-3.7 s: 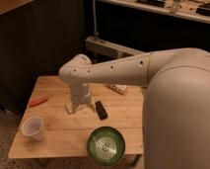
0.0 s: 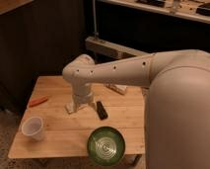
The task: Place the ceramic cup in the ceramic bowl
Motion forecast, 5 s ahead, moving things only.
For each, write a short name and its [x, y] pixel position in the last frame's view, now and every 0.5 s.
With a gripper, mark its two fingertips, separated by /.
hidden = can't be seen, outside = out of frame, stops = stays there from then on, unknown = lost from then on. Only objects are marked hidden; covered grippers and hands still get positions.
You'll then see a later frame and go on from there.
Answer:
robot's right gripper: [75, 110]/[95, 108] [75, 110]/[95, 107] [74, 109]/[95, 106] [74, 108]/[94, 106] [74, 108]/[93, 105] [73, 107]/[92, 105] [72, 107]/[91, 104] [70, 107]/[90, 104] [69, 106]/[88, 103] [67, 105]/[86, 102] [65, 104]/[84, 101]

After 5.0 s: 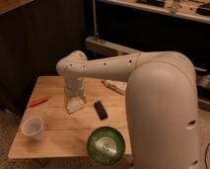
robot's right gripper: [65, 104]/[84, 101] [63, 104]/[82, 99] [60, 104]/[79, 99] [57, 105]/[76, 99] [54, 106]/[73, 99] [52, 108]/[71, 101] [48, 111]/[66, 102] [43, 112]/[62, 103] [42, 114]/[60, 104] [41, 116]/[59, 106] [39, 114]/[58, 104]

